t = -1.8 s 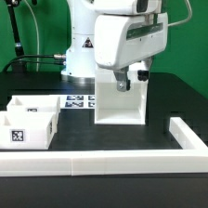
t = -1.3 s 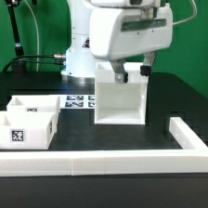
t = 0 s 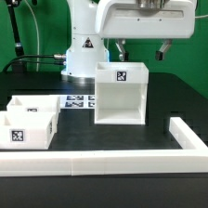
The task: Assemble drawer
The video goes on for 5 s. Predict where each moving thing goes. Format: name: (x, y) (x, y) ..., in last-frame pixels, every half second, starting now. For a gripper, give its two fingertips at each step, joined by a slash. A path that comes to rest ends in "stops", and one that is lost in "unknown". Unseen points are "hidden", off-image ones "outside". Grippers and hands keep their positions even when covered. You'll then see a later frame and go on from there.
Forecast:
white drawer housing: (122, 93) (122, 93) (122, 93) (121, 93) (122, 95) (127, 102) (133, 108) (131, 113) (129, 116) (127, 115) (127, 114)
gripper: (127, 60)/(156, 60) (127, 70)/(156, 69) (134, 74)/(152, 73) (142, 74)/(144, 74) (142, 74)/(144, 74) (151, 80)/(152, 80) (156, 84)/(158, 83) (154, 87)/(156, 87) (155, 92)/(157, 92) (155, 93)/(158, 93) (159, 94)/(162, 94)

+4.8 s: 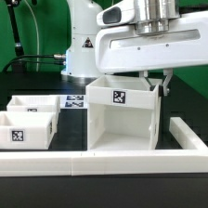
white drawer housing: (124, 115) (132, 112) (142, 112) (147, 112) (153, 112) (159, 114) (164, 117) stops
gripper: (157, 95)/(160, 95) (161, 93)/(164, 93) (162, 93)/(164, 92) (164, 93)/(165, 93) (163, 96)/(164, 97) (170, 99)/(171, 99) (175, 103)/(176, 103) (173, 103)/(179, 105) (170, 101)/(184, 105) (143, 74)/(163, 71) (133, 73)/(155, 68)

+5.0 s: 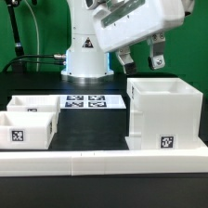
white drawer with knob: (25, 130) (25, 130) (25, 130) (25, 130) (25, 130) (25, 130) (25, 130) (24, 130) (25, 129) (30, 125) (35, 121)
gripper: (133, 73)/(155, 68) (79, 80)/(112, 73) (70, 83)/(108, 78) (41, 104)/(77, 103) (40, 106)/(76, 105) (43, 115)/(77, 115) (30, 129)/(64, 130) (33, 133)/(62, 133) (46, 133)/(52, 133) (48, 133)/(50, 133) (65, 122)/(67, 122)

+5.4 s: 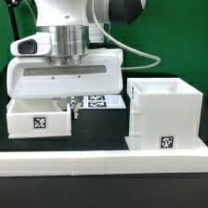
white drawer with knob: (39, 118) (48, 122) (57, 127) (64, 129) (73, 130) (77, 131) (62, 131) (60, 134) (70, 134) (81, 136) (91, 139)
gripper: (66, 120)/(69, 119) (67, 124)/(69, 124) (67, 124)/(69, 124) (68, 124)/(69, 123) (71, 125)/(71, 124) (74, 126)/(74, 125) (60, 125)/(60, 125) (58, 127)/(59, 127) (63, 128)/(63, 127) (79, 129)/(79, 128) (80, 132)/(80, 131)

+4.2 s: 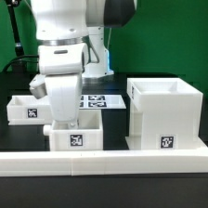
white drawer with knob: (76, 134) (85, 137) (95, 140) (103, 142) (109, 141) (112, 142) (114, 141) (118, 141) (123, 141) (125, 141) (125, 141)
gripper: (72, 127)/(72, 126) (78, 129)/(78, 128) (87, 134)/(87, 133) (98, 135)/(98, 134) (102, 135)/(102, 134) (105, 135)/(105, 134) (106, 135)/(106, 134) (105, 135)/(105, 135) (113, 135)/(113, 134) (114, 138)/(112, 131) (112, 125)/(108, 111)

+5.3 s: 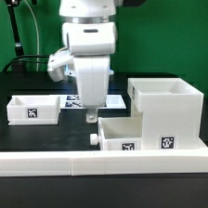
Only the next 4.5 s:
white drawer with knob: (125, 141) (125, 141) (129, 141) (134, 141) (155, 140) (157, 140) stops
gripper: (94, 118)/(91, 104) (77, 128)/(75, 112) (69, 140)/(67, 123) (92, 142)/(90, 124) (112, 141)/(109, 122) (107, 140)/(106, 121) (80, 126)/(83, 108) (58, 114)/(65, 98) (54, 114)/(68, 98) (39, 97)/(65, 86)

